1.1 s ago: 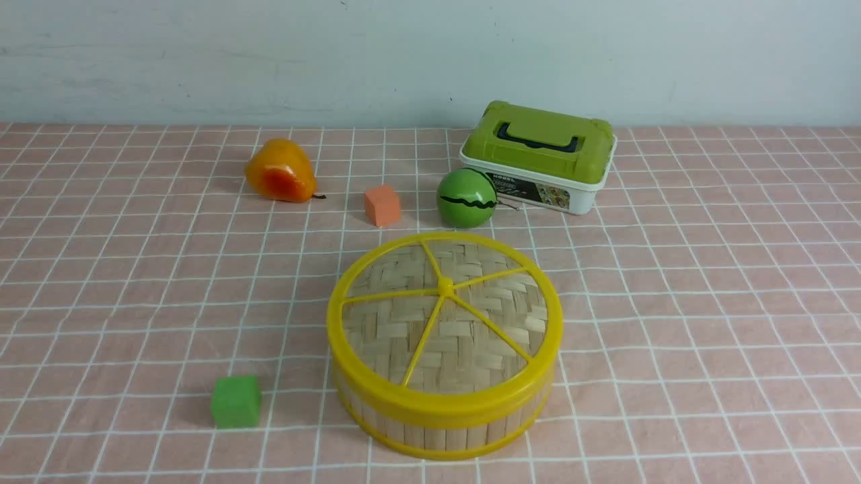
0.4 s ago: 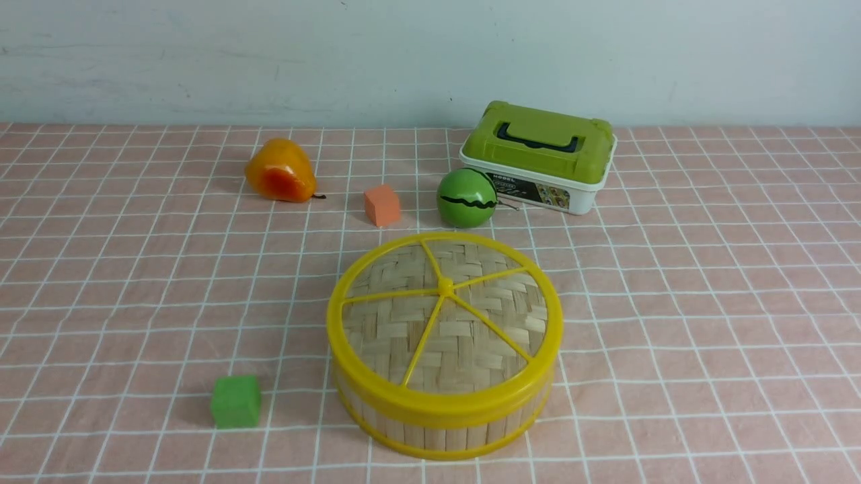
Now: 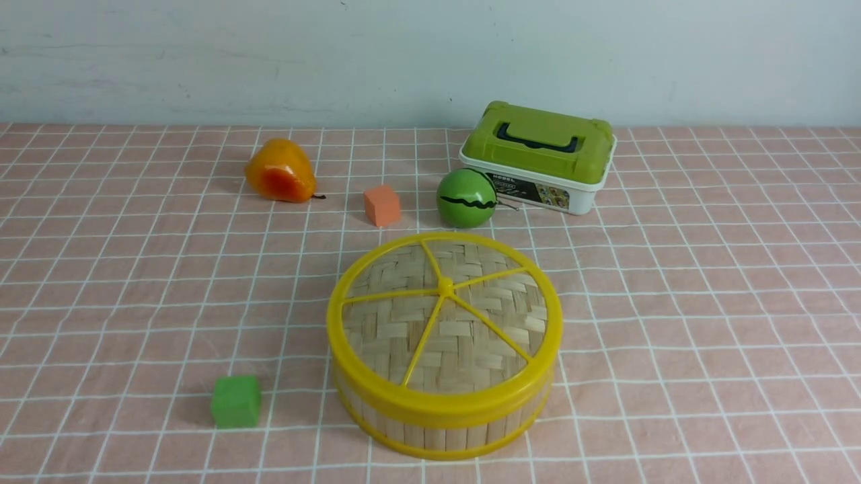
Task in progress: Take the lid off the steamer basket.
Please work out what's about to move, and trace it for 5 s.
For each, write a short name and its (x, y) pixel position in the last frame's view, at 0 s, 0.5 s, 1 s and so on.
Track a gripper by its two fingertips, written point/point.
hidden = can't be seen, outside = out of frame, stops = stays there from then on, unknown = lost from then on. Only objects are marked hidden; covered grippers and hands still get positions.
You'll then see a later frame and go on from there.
yellow-rimmed woven steamer lid: (445, 324) (445, 324) (445, 324) (445, 324) (445, 324) (445, 324) (445, 324) (445, 324) (479, 260) (643, 236) (722, 317)
robot's right gripper: outside outside outside outside outside (596, 215)/(602, 211) (435, 283)/(471, 254) (427, 295)/(448, 280) (434, 237)/(442, 231) (705, 169)/(716, 165) (702, 286)/(712, 283)

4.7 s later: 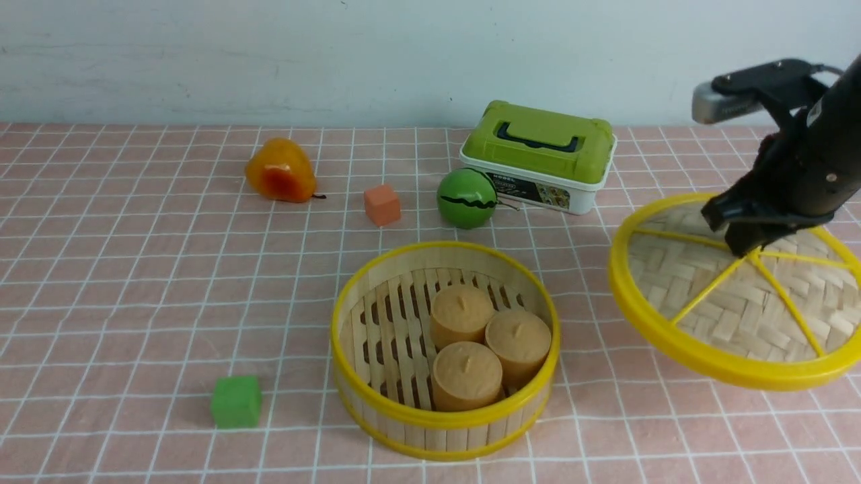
yellow-rimmed woven steamer lid: (747, 290) (701, 341) (691, 351) stops
robot's right gripper: (733, 236)/(744, 233) (685, 311)/(694, 309) (684, 296)/(719, 288) (815, 177)/(842, 171) outside outside outside outside outside stops

